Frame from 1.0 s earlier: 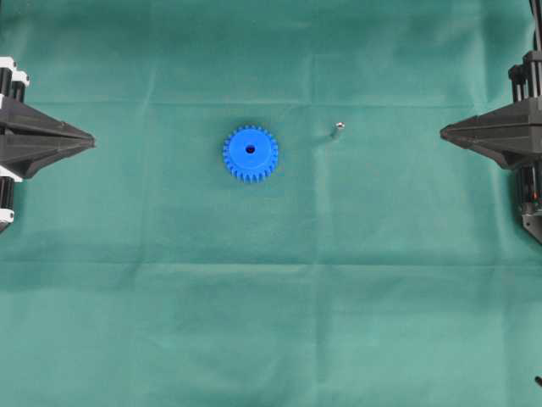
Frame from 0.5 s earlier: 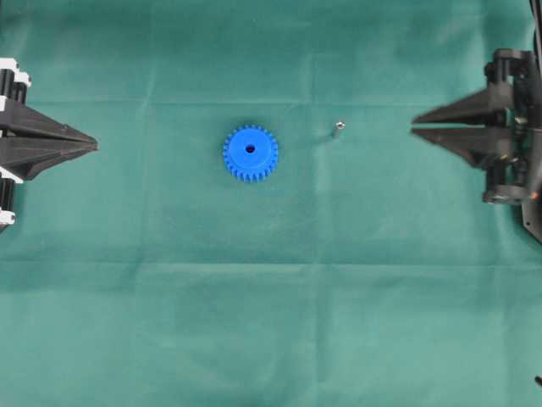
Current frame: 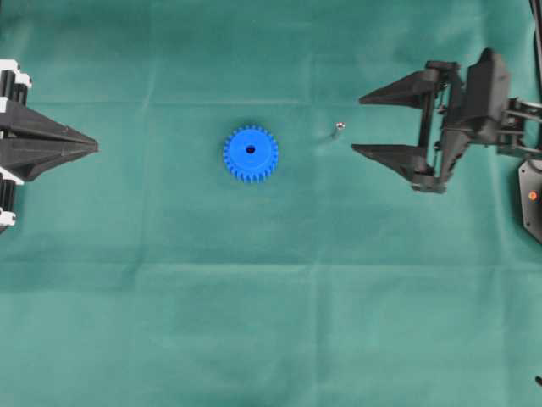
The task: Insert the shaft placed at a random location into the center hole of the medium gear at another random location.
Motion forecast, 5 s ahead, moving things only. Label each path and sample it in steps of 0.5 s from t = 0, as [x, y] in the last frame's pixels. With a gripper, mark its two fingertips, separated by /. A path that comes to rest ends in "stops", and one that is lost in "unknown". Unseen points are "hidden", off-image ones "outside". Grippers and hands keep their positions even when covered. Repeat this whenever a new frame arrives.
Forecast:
small metal shaft: [338, 131] [338, 131] [338, 131] [337, 129] [338, 120] [338, 113] [335, 111] [291, 127] [253, 141] [245, 144] [248, 144]
robot's right gripper: [349, 150]/[356, 95] [331, 148]/[343, 101] [326, 145]/[338, 103] [330, 126]/[332, 119] [331, 124]/[333, 118] [334, 107]/[336, 99] [327, 106]/[329, 99] [275, 124]/[277, 116] [240, 138]/[241, 130] stops

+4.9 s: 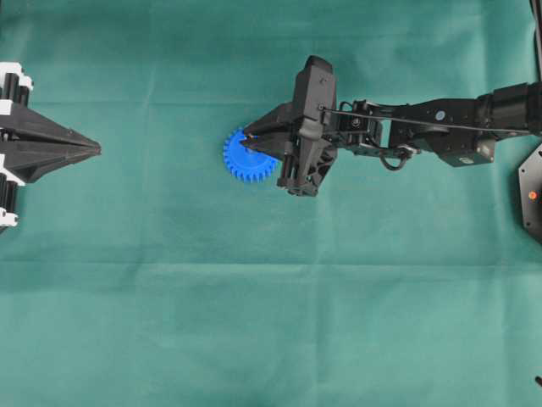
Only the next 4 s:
robot's right gripper: [238, 139]/[239, 132] [239, 141]/[240, 134] [239, 147]/[241, 140] [236, 148]/[238, 141] [235, 161]/[241, 131] [232, 162]/[240, 115] [237, 155]/[245, 106] [291, 158]/[298, 108] [341, 156]/[347, 105]

